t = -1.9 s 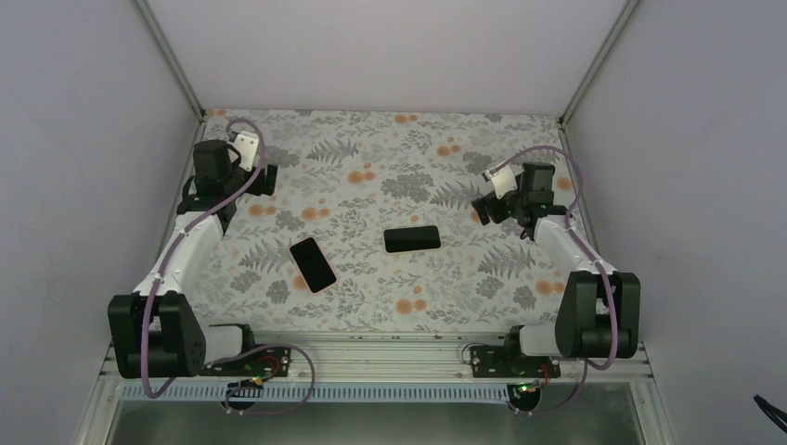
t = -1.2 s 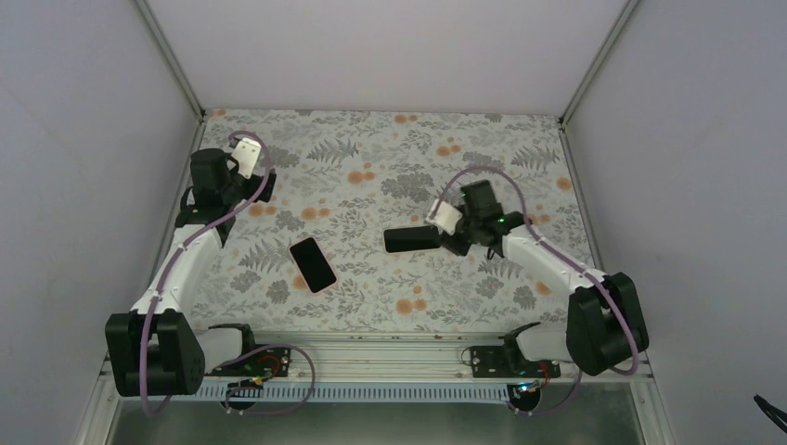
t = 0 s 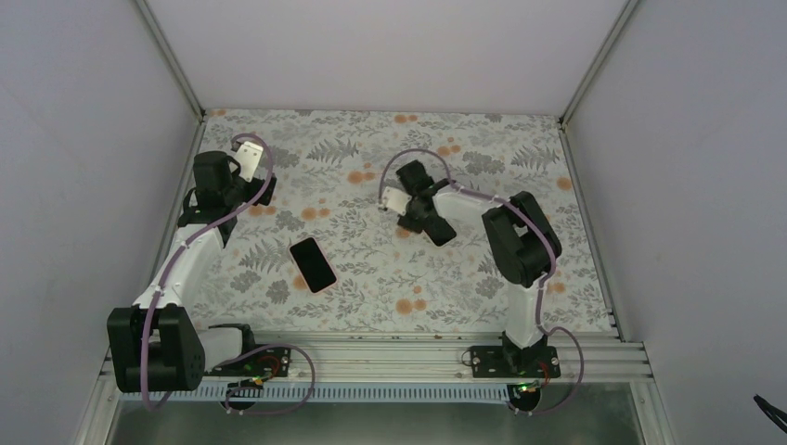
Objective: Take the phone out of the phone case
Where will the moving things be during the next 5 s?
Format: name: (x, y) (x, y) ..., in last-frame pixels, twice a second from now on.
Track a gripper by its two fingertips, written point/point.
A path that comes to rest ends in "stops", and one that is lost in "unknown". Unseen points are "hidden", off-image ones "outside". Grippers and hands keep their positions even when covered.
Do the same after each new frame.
black smartphone: (434, 225) (454, 225) (468, 249) (456, 268) (455, 268) (455, 268) (455, 268) (439, 254) (409, 229) (380, 204) (361, 192)
beige phone case: (434, 225) (454, 225) (468, 249) (456, 268) (455, 268) (455, 268) (455, 268) (439, 254) (409, 229) (380, 204) (361, 192)
robot's left gripper: (233, 160)/(272, 175) (234, 162)/(272, 177) (235, 162)/(273, 177) (237, 163)/(275, 179) (236, 162)/(274, 178) (236, 162)/(274, 179) (238, 165)/(275, 181) (257, 157)/(290, 177) (315, 151)/(323, 166) (327, 173)/(333, 178) (329, 177)/(339, 180)
robot's right gripper: (407, 218)/(407, 217) (439, 207)/(440, 206) (472, 231)/(473, 231) (471, 260)/(490, 230) (457, 283)/(475, 254) (455, 290)/(472, 262) (455, 289)/(472, 260) (455, 280)/(467, 257) (427, 236)/(439, 209) (386, 215)/(396, 186) (362, 212)/(369, 182)

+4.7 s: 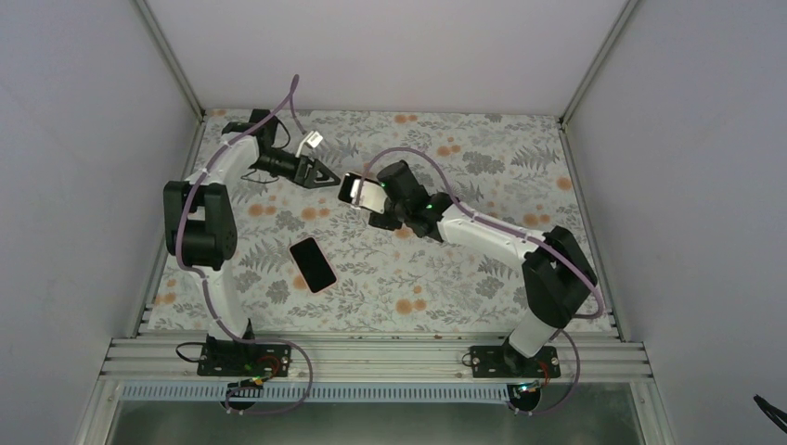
black smartphone: (366, 194) (356, 189) (348, 186) (348, 191) (354, 206) (365, 226) (369, 229) (371, 229) (369, 226) (370, 230) (375, 251)
beige phone case: (366, 194) (356, 189) (348, 186) (348, 191) (354, 206) (365, 226) (369, 229) (371, 229) (369, 226) (370, 230) (375, 251)
robot's left gripper: (328, 177)/(339, 182) (331, 179)/(339, 182) (339, 185)/(341, 186) (339, 186)/(340, 187) (344, 201)/(345, 204) (355, 221)/(356, 224) (361, 225)/(362, 228) (361, 226)/(362, 229) (360, 223)/(360, 227) (360, 219)/(361, 223) (363, 245)/(363, 249)
robot's right gripper: (373, 212)/(382, 183) (359, 209)/(367, 180) (354, 203)/(363, 174) (352, 212)/(361, 174) (386, 230)/(391, 191) (401, 251)/(406, 216) (400, 247)/(405, 213) (401, 245)/(407, 213) (401, 239)/(408, 210) (402, 230)/(411, 203) (413, 206)/(425, 178)

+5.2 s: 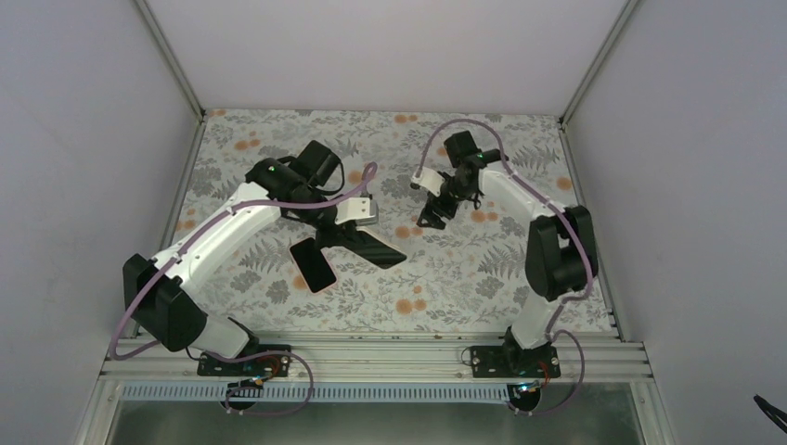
black smartphone: (374, 248) (378, 243) (381, 241) (382, 240) (378, 237) (369, 228) (360, 219) (357, 215) (357, 214) (352, 209) (342, 215)
beige phone case: (374, 248) (378, 243) (381, 241) (382, 240) (378, 237) (369, 228) (360, 219) (357, 215) (357, 214) (352, 209) (342, 215)
robot's left gripper: (363, 241)/(363, 245) (367, 238)/(367, 241) (368, 236)/(368, 240) (369, 234)/(369, 237) (368, 233)/(368, 236) (366, 225)/(366, 229) (352, 214)/(353, 218) (339, 207)/(340, 211) (342, 208)/(343, 212) (343, 202)/(344, 206) (335, 183)/(342, 198)
robot's right gripper: (419, 224)/(430, 196) (417, 246)/(423, 214) (414, 248)/(418, 217) (414, 249)/(418, 218) (411, 242)/(417, 213) (407, 227)/(416, 198) (388, 221)/(394, 188) (367, 214)/(361, 182) (361, 216)/(352, 192) (360, 211)/(357, 200) (354, 213)/(353, 211)

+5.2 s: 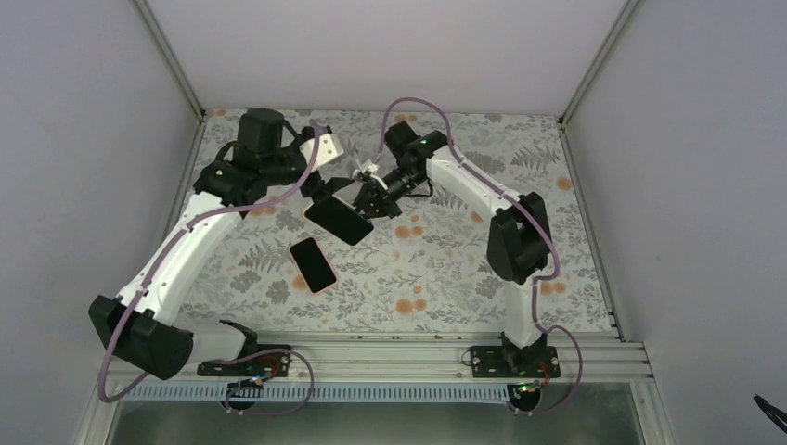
black smartphone: (338, 219) (376, 159) (381, 120) (386, 107) (389, 105) (391, 104) (396, 97) (399, 94) (402, 90) (364, 112) (313, 142)
beige phone case: (338, 219) (376, 159) (382, 120) (387, 107) (389, 105) (392, 104) (397, 97) (401, 94) (405, 90) (409, 116) (413, 151)
robot's left gripper: (336, 142)/(352, 179) (313, 103)/(341, 151) (362, 125)/(387, 165) (378, 120)/(405, 155) (375, 112)/(406, 144) (375, 111)/(406, 141) (371, 107)/(398, 124) (378, 103)/(396, 113) (391, 106)/(394, 108) (374, 111)/(377, 113) (326, 140)/(328, 142)
robot's right gripper: (350, 220)/(349, 218) (386, 168)/(386, 167) (387, 128)/(389, 127) (398, 118)/(399, 117) (397, 121)/(399, 121) (398, 121)/(400, 121) (398, 114)/(399, 114) (397, 107)/(399, 107) (400, 106)/(402, 106) (402, 110)/(404, 110) (423, 145)/(425, 144)

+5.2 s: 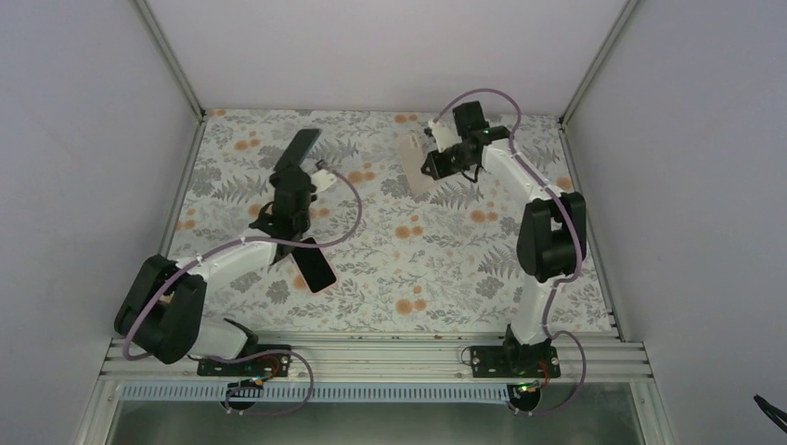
black smartphone: (295, 152) hidden hidden hidden hidden (272, 209) stops
beige phone case: (414, 163) hidden hidden hidden hidden (434, 208) stops
phone in pink case: (312, 264) (312, 264) (312, 264) (312, 264) (312, 264) (314, 262) (319, 253) (324, 246) stops
robot's left gripper: (293, 161)/(294, 163) (258, 207)/(259, 209) (266, 208)/(274, 231) (264, 184)/(280, 219) (174, 130)/(213, 155) (164, 148)/(205, 168) (168, 157)/(207, 176) (178, 166)/(215, 185) (186, 173)/(220, 192) (187, 177)/(220, 196) (188, 179)/(221, 198)
robot's right gripper: (424, 171)/(426, 170) (439, 207)/(443, 206) (441, 198)/(469, 184) (387, 261)/(399, 229) (329, 263)/(342, 232) (288, 293)/(294, 254) (312, 272)/(320, 236) (334, 260)/(345, 227) (332, 268)/(335, 234) (335, 266)/(335, 231) (332, 255)/(331, 221)

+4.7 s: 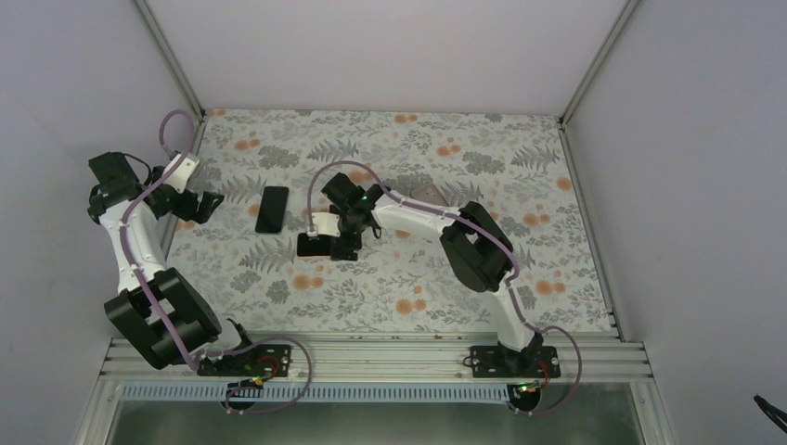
phone in pink case: (325, 245) (324, 246) (323, 247) (327, 246) (324, 226) (316, 201) (310, 191) (313, 193) (322, 197) (335, 206) (338, 212)
robot's left gripper: (188, 178)/(222, 197) (188, 181)/(221, 200) (188, 183)/(221, 201) (197, 190)/(228, 206) (265, 197)/(282, 212) (287, 195)/(300, 200) (301, 192)/(306, 193) (305, 194)/(305, 194) (303, 193)/(303, 195) (321, 207)/(322, 209) (336, 220)/(336, 223)
robot's right gripper: (335, 259)/(334, 224) (332, 262)/(331, 231) (334, 263)/(334, 231) (331, 259)/(333, 233) (332, 238)/(337, 210) (323, 218)/(331, 189) (315, 206)/(323, 176) (316, 216)/(325, 177) (358, 217)/(364, 183) (360, 230)/(362, 198) (373, 241)/(371, 217)

